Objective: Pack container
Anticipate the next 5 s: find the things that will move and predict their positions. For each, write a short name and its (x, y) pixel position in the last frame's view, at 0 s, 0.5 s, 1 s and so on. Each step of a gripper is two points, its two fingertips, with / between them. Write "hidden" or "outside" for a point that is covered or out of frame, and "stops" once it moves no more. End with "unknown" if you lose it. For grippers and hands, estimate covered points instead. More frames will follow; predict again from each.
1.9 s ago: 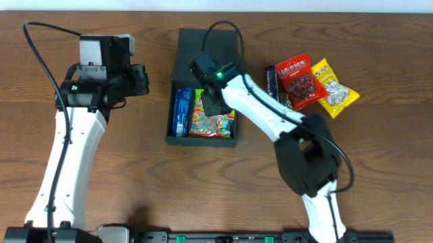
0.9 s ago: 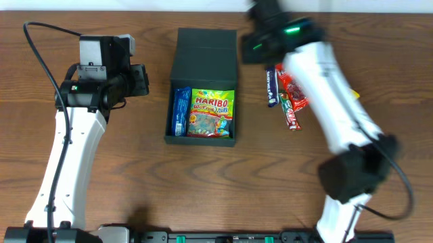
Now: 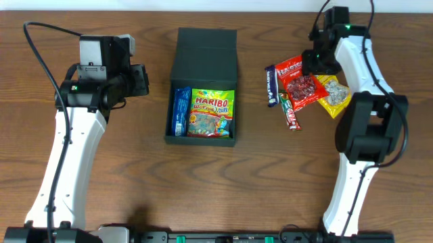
red candy bag: (301, 82) (300, 83) (302, 49) (229, 72) (210, 108) (211, 109) stops
yellow Hacks candy bag: (330, 88) (332, 90) (332, 90) (332, 90) (332, 90) (332, 90) (332, 90) (332, 90) (333, 90) (335, 91) (311, 70)
right gripper: (304, 69)/(311, 74) (304, 74)/(308, 76) (310, 38)/(312, 42) (239, 57)/(242, 61) (215, 92)/(218, 95) (210, 85)/(230, 104) (267, 68)/(285, 93) (341, 56)/(341, 74) (332, 71)/(332, 85) (333, 81)/(334, 86) (313, 60)/(315, 64)

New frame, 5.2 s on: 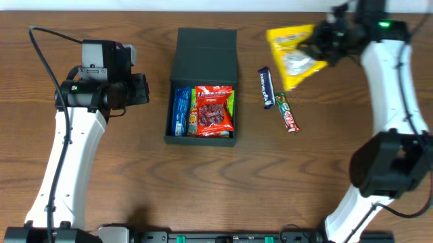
yellow Hacks candy bag: (296, 56) (217, 82) (209, 93) (200, 104) (198, 107) (199, 107) (202, 107) (206, 104) stops
left gripper: (145, 87)/(145, 94) (145, 84)/(145, 90) (145, 84)/(145, 90) (145, 84)/(145, 90) (140, 83)/(140, 90) (134, 82)/(134, 89) (131, 82)/(131, 89) (132, 84)/(132, 91) stops
right gripper: (300, 47)/(302, 51) (216, 67)/(220, 71) (211, 67)/(224, 83) (206, 68)/(229, 96) (202, 83)/(221, 104) (198, 101)/(209, 110) (207, 106)/(212, 108) (222, 93)/(225, 97) (218, 86)/(223, 90) (209, 86)/(216, 90) (207, 91)/(212, 94)

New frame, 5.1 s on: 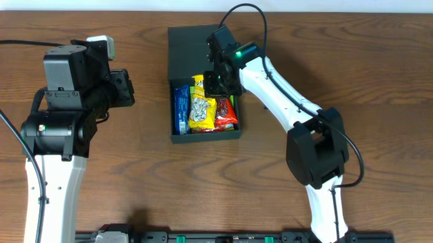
blue snack packet: (182, 109) (183, 109) (183, 109) (183, 109) (184, 109) (191, 109) stops
Haribo gummy bag: (212, 109) (212, 109) (212, 109) (212, 109) (214, 108) (221, 106) stops
red candy bag: (216, 105) (216, 105) (216, 105) (216, 105) (217, 105) (224, 102) stops
yellow Hacks candy bag: (204, 102) (222, 73) (220, 86) (215, 101) (219, 102) (227, 101) stops
left gripper: (131, 86)/(131, 92) (131, 86)/(131, 92) (131, 86)/(131, 92) (132, 86)/(132, 92) (139, 79)/(139, 84) (145, 76)/(145, 81) stops
right gripper: (207, 92)/(211, 95) (226, 66)/(227, 69) (224, 78)/(226, 81) (219, 93)/(222, 95) (225, 95)/(227, 97) (227, 86)/(230, 89) (237, 69)/(241, 71) (230, 94)/(233, 96) (227, 88)/(231, 88) (263, 70)/(272, 70) (263, 74)/(271, 73)

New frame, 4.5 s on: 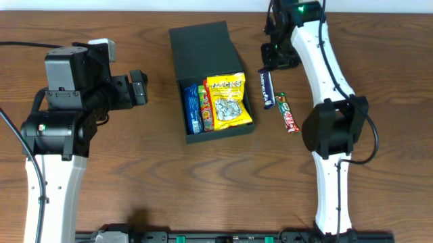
purple Dairy Milk bar: (267, 88) (267, 88) (268, 88) (269, 77) (246, 76) (207, 104) (204, 111) stops
red and green KitKat bar: (287, 113) (287, 113) (287, 113) (288, 113) (288, 113) hidden (288, 113) (288, 113) (286, 113) (279, 83) (223, 102)
right gripper: (263, 70)/(272, 70) (263, 74)/(271, 73) (264, 78)/(269, 77) (265, 68)/(270, 67) (240, 64)/(246, 63) (208, 74)/(215, 74) (270, 55)/(281, 55) (274, 97)/(296, 97) (281, 103)/(288, 103) (275, 70)/(281, 70) (217, 86)/(223, 85)

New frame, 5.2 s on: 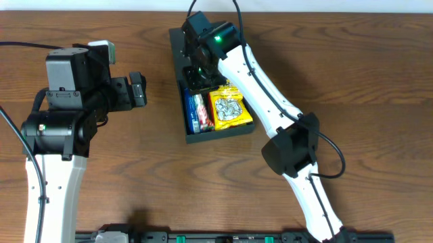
dark green lidded box: (210, 82) (210, 82) (210, 82) (207, 83) (196, 85) (196, 85) (196, 85) (196, 84) (195, 82) (194, 77) (194, 93)
blue snack packet: (193, 109) (193, 109) (191, 108) (187, 108) (174, 110) (174, 110) (174, 110) (174, 110) (174, 110) (174, 110) hidden
Haribo gummy bag: hidden (223, 105) (221, 106) (217, 107) (205, 109) (205, 109) (205, 109) (205, 109) (205, 109) (205, 109) hidden
red candy bag: (225, 102) (225, 102) (224, 102) (220, 103) (207, 106) (207, 106) (207, 106) (207, 106) (207, 106) (207, 105) hidden
yellow Hacks candy bag: (228, 101) (228, 101) (227, 102) (223, 103) (210, 107) (210, 107) (210, 107) (210, 107) (210, 106) (209, 105) hidden
purple Dairy Milk bar: (204, 111) (204, 111) (203, 110) (199, 110) (185, 112) (185, 112) (185, 112) (185, 112) (185, 112) (185, 112) hidden
red and green KitKat bar: (201, 109) (198, 111) (197, 111) (193, 110) (178, 112) (178, 112) (178, 112) (178, 112) (178, 112) (178, 112) hidden
left gripper: (144, 79)/(144, 84) (132, 87)/(132, 93) (139, 84)/(139, 89) (144, 81)/(144, 86) (143, 77)/(143, 82) (147, 68)/(146, 72) (152, 64)/(152, 69) (158, 61)/(157, 65) (161, 55)/(160, 59) (157, 41)/(156, 45) (159, 36)/(158, 39)
right gripper: (194, 93)/(200, 92) (213, 61)/(224, 61) (233, 92)/(239, 94) (246, 118)/(249, 120) (240, 111)/(243, 113) (253, 68)/(255, 71) (244, 65)/(245, 68) (234, 62)/(235, 65) (226, 56)/(227, 60) (224, 43)/(224, 47) (219, 37)/(220, 41)

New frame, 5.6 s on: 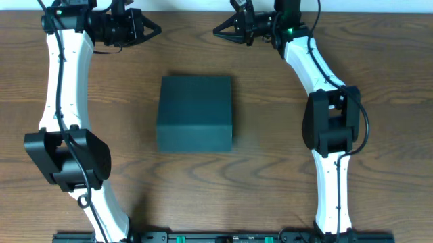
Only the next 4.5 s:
left gripper: (161, 28)/(161, 32) (167, 44)/(166, 48) (184, 74)/(182, 77) (197, 113)/(194, 114) (197, 116)/(194, 117) (198, 117)/(195, 118) (185, 119)/(182, 122) (166, 123)/(163, 127) (149, 155)/(148, 161) (142, 190)/(141, 196)
right gripper: (213, 30)/(214, 34) (227, 28)/(229, 32) (271, 30)/(274, 40) (334, 35)/(339, 58) (281, 110)/(288, 130) (235, 142)/(239, 151) (234, 142)/(237, 148) (247, 136)/(251, 141) (265, 148)/(268, 153) (277, 166)/(279, 171)

